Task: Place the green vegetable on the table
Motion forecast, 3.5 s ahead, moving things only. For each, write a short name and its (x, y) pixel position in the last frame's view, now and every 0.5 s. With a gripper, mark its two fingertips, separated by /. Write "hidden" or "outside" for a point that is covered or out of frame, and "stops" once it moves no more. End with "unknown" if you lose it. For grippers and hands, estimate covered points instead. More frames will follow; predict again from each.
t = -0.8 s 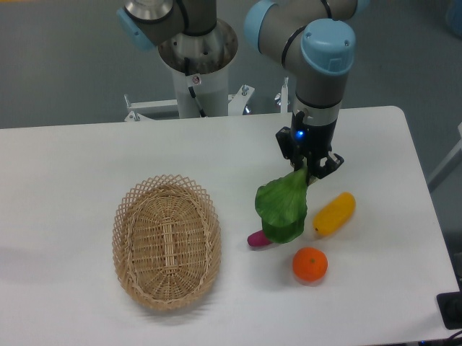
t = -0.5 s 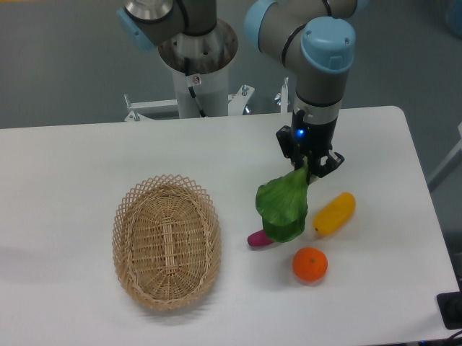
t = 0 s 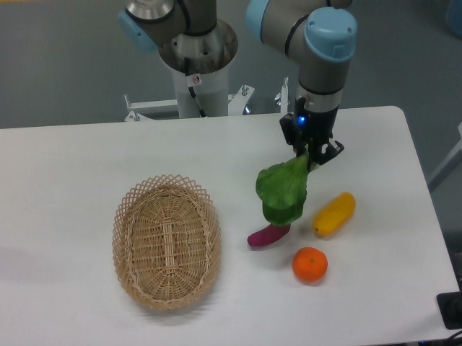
green leafy bok choy: (284, 190) (279, 174) (279, 172) (275, 183) stops
gripper: (310, 170)/(298, 163) (305, 158)/(295, 150) (306, 158)/(299, 148) (300, 170)/(293, 161) (299, 172)/(290, 160) (328, 178)/(305, 152) (364, 171)/(331, 148) (379, 165)/(341, 144)

